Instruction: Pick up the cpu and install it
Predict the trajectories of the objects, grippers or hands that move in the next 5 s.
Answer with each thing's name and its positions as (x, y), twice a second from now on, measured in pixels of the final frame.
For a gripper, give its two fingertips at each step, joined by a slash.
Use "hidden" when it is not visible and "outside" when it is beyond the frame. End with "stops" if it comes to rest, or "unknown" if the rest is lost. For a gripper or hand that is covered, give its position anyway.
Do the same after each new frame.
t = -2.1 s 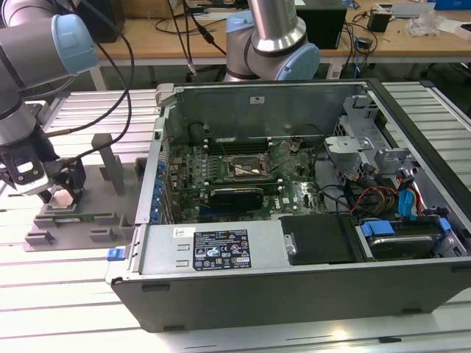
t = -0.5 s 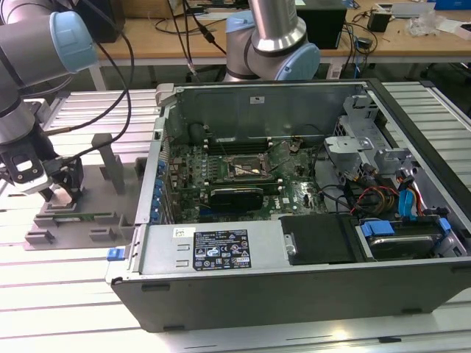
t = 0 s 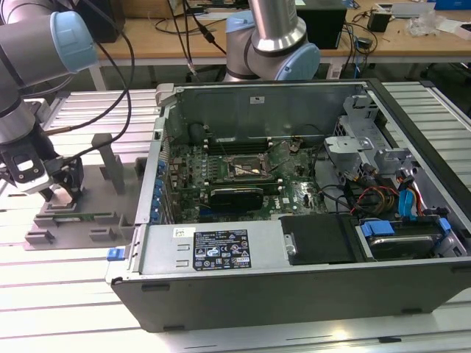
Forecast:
square silver CPU: (61, 199) (61, 198) (61, 197) (60, 196) (57, 191) (53, 186) (49, 181) (45, 175) (41, 170) (35, 161) (29, 151)
gripper: (74, 195)/(51, 197) (74, 195)/(51, 196) (74, 195)/(51, 196) (74, 194)/(50, 195) (72, 191)/(48, 192) (68, 185)/(44, 186) (65, 179)/(40, 180) (61, 173)/(35, 174) (57, 167)/(31, 168) (52, 158)/(25, 159) (46, 149)/(19, 150)

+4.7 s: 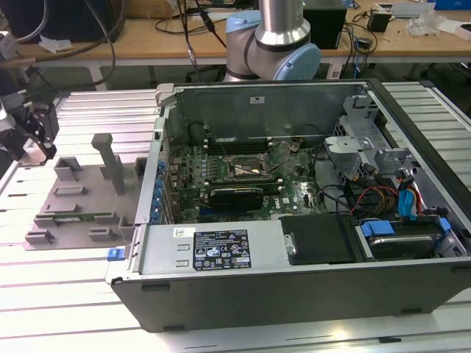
square silver CPU: (32, 157) (26, 147) (20, 138) (15, 129) (10, 120) (5, 111) (3, 108) (1, 104) (6, 104) (15, 103) (26, 103)
gripper: (49, 154)/(22, 155) (43, 144)/(15, 145) (37, 133)/(8, 134) (32, 124)/(2, 125) (28, 116)/outside (23, 107)/outside (19, 101)/outside (18, 100)/outside (24, 100)/outside (38, 100)/(6, 101) (49, 100)/(17, 101)

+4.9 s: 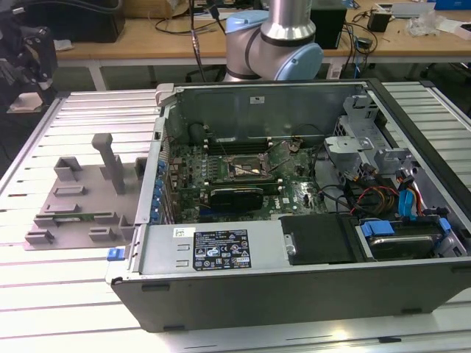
square silver CPU: (25, 103) (32, 103) (41, 102) (51, 102) (61, 101) (71, 101) (82, 100) (96, 100) (108, 99) (117, 99) (133, 98)
gripper: (48, 100)/(16, 101) (55, 100)/(23, 101) (65, 100)/(33, 101) (74, 100)/(42, 100) (82, 99)/(51, 100) (93, 99)/(61, 100) (103, 99)/(72, 100) (115, 99)/(84, 100) (127, 99)/(95, 100) (138, 99)/(107, 99) (150, 98)/(119, 99)

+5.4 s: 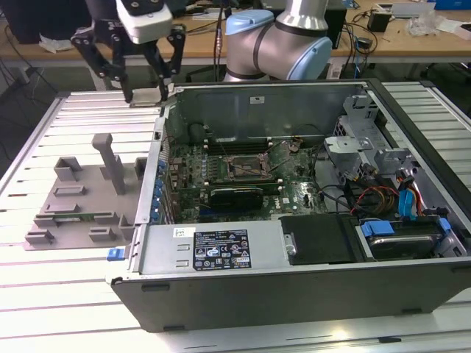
square silver CPU: (146, 98) (162, 97) (178, 96) (195, 96) (210, 100) (222, 107) (229, 113) (234, 118) (237, 123) (239, 127) (241, 130)
gripper: (167, 98)/(136, 99) (182, 98)/(151, 99) (200, 98)/(170, 98) (215, 98)/(185, 99) (228, 103)/(198, 103) (239, 109)/(210, 110) (244, 114)/(216, 114) (248, 120)/(221, 120) (251, 125)/(224, 126) (253, 130)/(227, 131) (254, 133)/(229, 133)

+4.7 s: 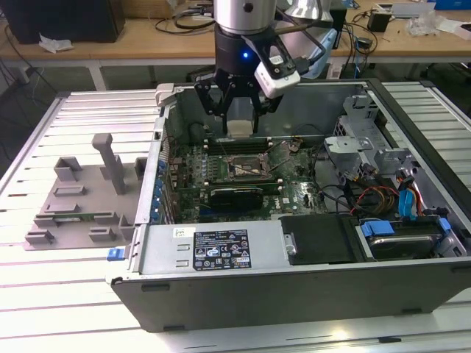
square silver CPU: (240, 129) (242, 131) (244, 135) (246, 140) stops
gripper: (253, 131)/(228, 132) (255, 134)/(230, 134) (257, 136)/(233, 137) (258, 141)/(234, 141) (258, 144)/(235, 145) stops

